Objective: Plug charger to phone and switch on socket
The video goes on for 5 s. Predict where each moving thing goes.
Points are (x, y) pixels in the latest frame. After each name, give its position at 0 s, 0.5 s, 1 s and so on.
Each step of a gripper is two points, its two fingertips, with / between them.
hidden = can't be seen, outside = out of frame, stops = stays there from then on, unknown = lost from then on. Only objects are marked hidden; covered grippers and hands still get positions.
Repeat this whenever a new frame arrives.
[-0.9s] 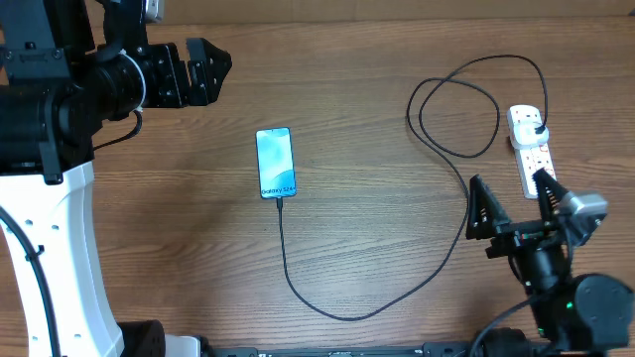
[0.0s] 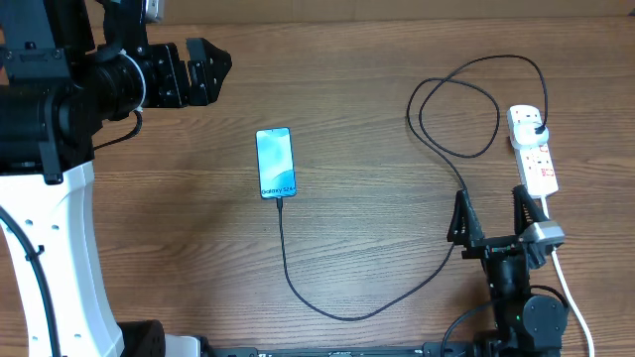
robot's left gripper: (170, 65)/(228, 60) (170, 65)/(228, 60) (170, 65)/(228, 60) (170, 65)/(228, 60) (169, 72)/(227, 68) (172, 136)/(230, 137) (175, 158)/(231, 166) (164, 191)/(220, 193) (164, 197)/(221, 204) (173, 204)/(227, 214) (173, 204)/(227, 214)
robot's right gripper: (462, 192)/(515, 187) (451, 199)/(499, 198) stops

